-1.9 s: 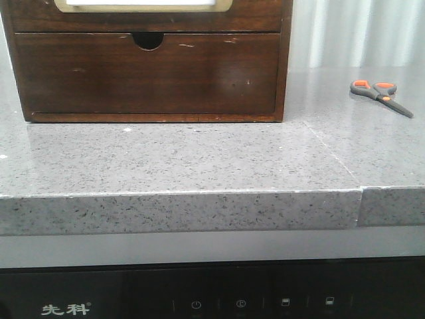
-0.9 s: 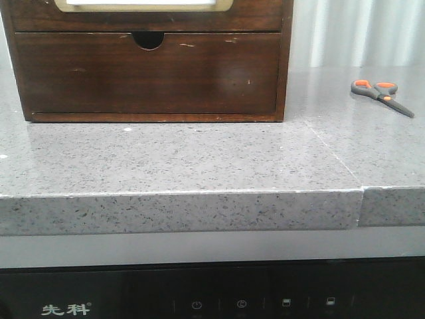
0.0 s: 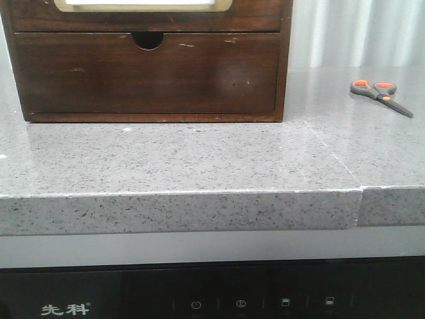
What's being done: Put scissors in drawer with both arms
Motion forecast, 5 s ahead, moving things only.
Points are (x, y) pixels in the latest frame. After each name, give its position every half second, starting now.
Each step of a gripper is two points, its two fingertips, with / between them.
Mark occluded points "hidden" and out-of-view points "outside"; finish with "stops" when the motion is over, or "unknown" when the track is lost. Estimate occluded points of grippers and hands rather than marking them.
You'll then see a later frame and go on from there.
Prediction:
wooden drawer with white handle: (146, 15) (146, 15) (146, 15) (146, 15) (146, 15) (146, 15) (146, 15) (146, 15) (148, 17) (154, 25) (154, 25)
left gripper: outside outside outside outside (44, 63)/(40, 0) (66, 49)/(61, 0) (88, 30)/(83, 0) (95, 16)/(91, 0) (81, 15)/(77, 0) (35, 30)/(30, 0) (25, 48)/(17, 0)

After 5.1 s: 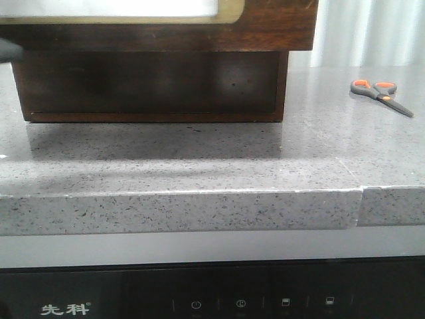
gray and orange scissors: (380, 95) (380, 95) (380, 95) (380, 95) (380, 95) (380, 95) (380, 95) (380, 95) (378, 95) (390, 36) hidden
right gripper: outside outside outside outside outside (414, 61)/(424, 56) (378, 99)/(424, 94) (370, 106)/(411, 103) (386, 105)/(395, 104) (403, 45)/(413, 47) outside

